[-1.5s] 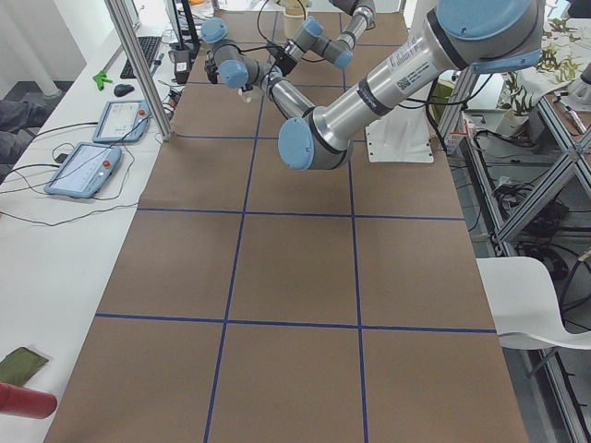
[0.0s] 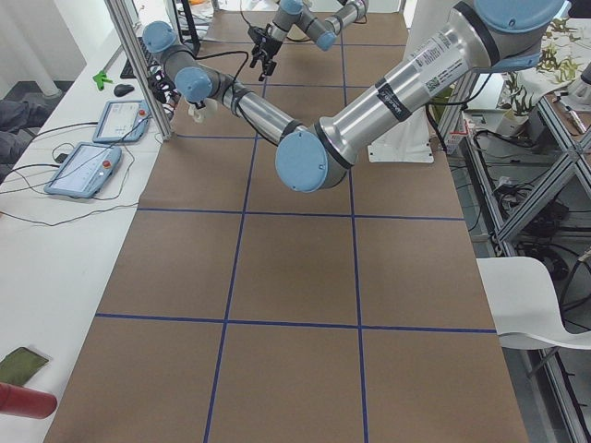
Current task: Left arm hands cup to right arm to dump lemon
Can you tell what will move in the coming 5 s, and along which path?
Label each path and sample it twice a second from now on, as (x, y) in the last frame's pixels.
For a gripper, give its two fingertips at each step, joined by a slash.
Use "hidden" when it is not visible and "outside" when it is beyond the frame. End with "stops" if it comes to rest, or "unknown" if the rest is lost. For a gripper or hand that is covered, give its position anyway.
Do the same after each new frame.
white mug with handle: (202, 110) (217, 136) (239, 165) (261, 194) (279, 221) (281, 233) (281, 243) (282, 253) stops
robot's left gripper: (203, 106)/(203, 105) (205, 135)/(204, 134) (232, 167)/(231, 166) (261, 194)/(261, 193) (278, 221)/(278, 220) (282, 241)/(282, 240) (279, 251)/(280, 251) (277, 256)/(277, 252) (263, 271)/(267, 246) (247, 294)/(251, 265) (245, 300)/(251, 270)
robot's right gripper: (260, 80)/(252, 68) (256, 56)/(250, 46) (260, 32)/(256, 21) (276, 17)/(272, 6) (288, 2)/outside outside outside outside outside outside outside

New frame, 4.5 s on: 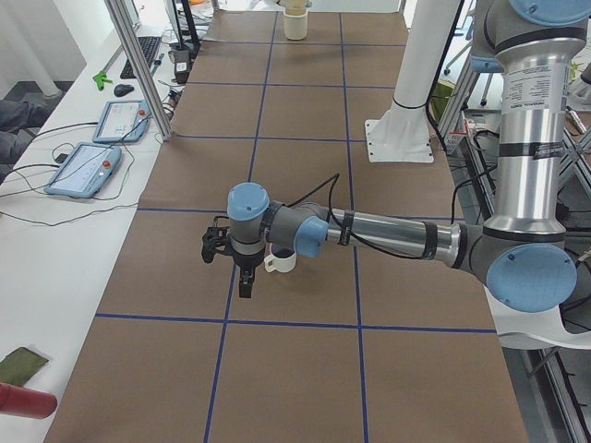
robot's left gripper: (247, 294)/(251, 265) (245, 301)/(251, 271) (244, 306)/(251, 276) (247, 311)/(254, 281) (253, 312)/(262, 282) (250, 310)/(260, 280) (251, 311)/(260, 281) (250, 311)/(260, 281) (250, 312)/(260, 282) (254, 316)/(259, 285) (253, 317)/(256, 286)
robot's right gripper: outside outside (307, 3)/outside (307, 6)/outside stops

